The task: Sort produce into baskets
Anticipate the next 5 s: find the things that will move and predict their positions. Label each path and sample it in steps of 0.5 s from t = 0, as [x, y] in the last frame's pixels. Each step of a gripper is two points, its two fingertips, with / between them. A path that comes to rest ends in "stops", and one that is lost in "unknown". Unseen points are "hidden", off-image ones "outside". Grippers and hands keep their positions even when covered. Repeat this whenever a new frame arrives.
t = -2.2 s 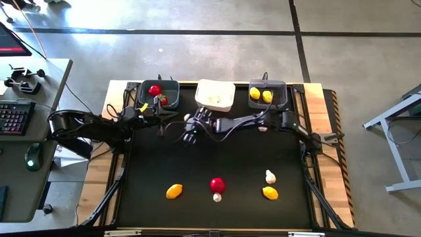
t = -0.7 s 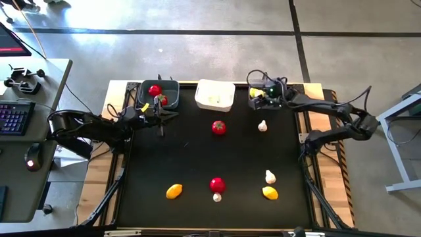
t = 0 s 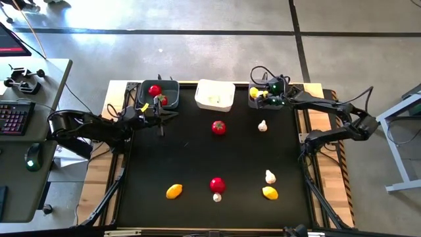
white garlic bulb: [270, 177] [270, 177] [270, 177] [270, 177] [270, 177] [270, 177] hidden hidden hidden hidden [214, 91]
right gripper: [259, 100]/[262, 92] [257, 104]/[261, 93] [247, 117]/[247, 111] [253, 150]/[253, 142] [261, 176]/[263, 166] [265, 181]/[270, 171] [265, 180]/[269, 172] [257, 166]/[261, 159] [243, 136]/[246, 129] [229, 105]/[231, 99] [217, 96]/[219, 89]

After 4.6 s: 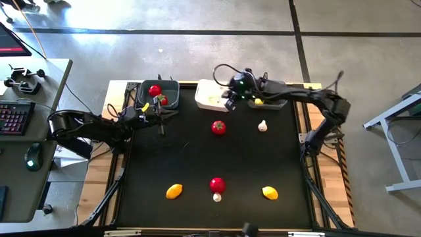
right gripper: [226, 99]/[228, 93] [215, 95]/[217, 88] [212, 96]/[215, 87] [209, 99]/[210, 91] [209, 110]/[209, 103] [209, 121]/[209, 117] [209, 133]/[209, 131] [210, 141]/[210, 139] [212, 161]/[211, 156] [220, 181]/[212, 173] [222, 187]/[213, 178]

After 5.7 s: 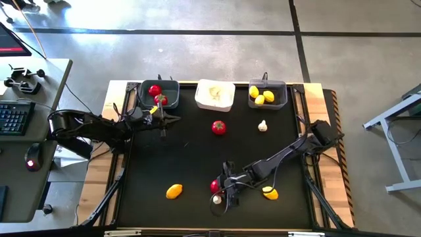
round red fruit: [218, 186] [215, 178] [205, 151] [202, 143] [202, 137] [201, 136] [200, 137] [200, 137] [196, 131] [185, 116] [174, 101]
left gripper: [181, 117]/[181, 118] [181, 118]/[181, 119] [183, 123]/[183, 124] [190, 130]/[192, 134] [192, 129]/[195, 139] [194, 128]/[196, 141] [197, 130]/[197, 143] [198, 131]/[198, 143] [195, 126]/[195, 137] [186, 110]/[186, 122] [176, 95]/[177, 107]
right gripper: [222, 191]/[215, 181] [218, 184]/[213, 172] [207, 155]/[203, 145] [203, 144]/[202, 135] [203, 137]/[202, 130] [202, 136]/[201, 129] [202, 137]/[200, 130] [202, 138]/[200, 130] [203, 134]/[201, 127] [204, 123]/[203, 118] [205, 112]/[205, 109]

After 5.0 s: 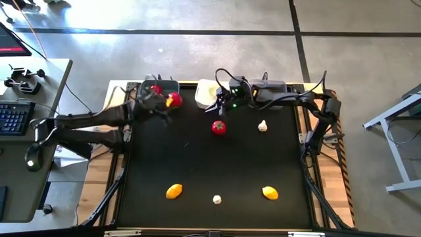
round red fruit: [174, 101] [168, 90] stops
left gripper: [176, 95]/[177, 107] [168, 85]/[171, 95] [168, 84]/[172, 94] [167, 86]/[174, 95] [170, 88]/[175, 97] [178, 102]/[179, 105] [183, 118]/[183, 119] stops
right gripper: [205, 112]/[205, 109] [205, 111]/[205, 109] [205, 112]/[205, 110] [205, 113]/[205, 111] [204, 113]/[204, 111] [209, 122]/[209, 120] [233, 132]/[235, 128] [255, 130]/[267, 124] [257, 128]/[268, 123] stops

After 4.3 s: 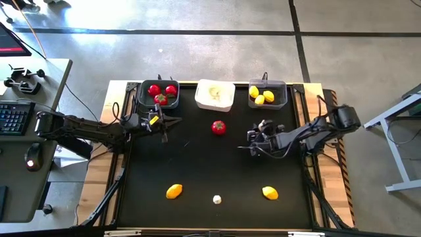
white garlic bulb: [262, 126] hidden hidden [261, 126] [259, 126] [247, 123] [230, 117] [227, 103] [224, 97] stops
left gripper: [182, 118]/[182, 119] [182, 117]/[182, 118] [182, 117]/[182, 118] [182, 117]/[182, 118] [182, 117]/[182, 118] [182, 117]/[182, 118] [182, 117]/[182, 118] [182, 116]/[182, 118] [182, 116]/[182, 117] [180, 110]/[180, 112] [178, 107]/[179, 109]
right gripper: [257, 126]/[268, 122] [257, 125]/[267, 122] [259, 126]/[267, 122] [258, 128]/[266, 124] [256, 129]/[263, 125] [244, 126]/[251, 122] [228, 120]/[234, 116] [224, 106]/[228, 101] [221, 99]/[226, 93] [220, 101]/[226, 92] [218, 104]/[222, 96]

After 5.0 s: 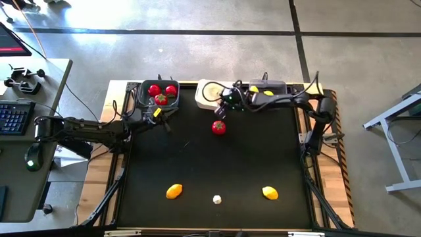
yellow lemon: [270, 193] [270, 193] [270, 193] [270, 193] hidden [270, 193] [268, 192] [257, 171] [253, 120] [274, 94] [280, 92]
left gripper: [178, 107]/[179, 109] [181, 111]/[181, 113] [182, 117]/[182, 119] [183, 119]/[183, 121] [182, 117]/[182, 119] [182, 117]/[182, 118] [182, 117]/[182, 118] [182, 113]/[182, 115] [180, 107]/[180, 109] stops
right gripper: [218, 104]/[222, 96] [224, 115]/[224, 111] [233, 145]/[233, 141] [253, 178]/[256, 171] [266, 196]/[271, 185] [267, 199]/[272, 187] [265, 197]/[270, 187] [255, 176]/[259, 166] [251, 125]/[255, 115] [272, 98]/[276, 90] [277, 96]/[282, 87]

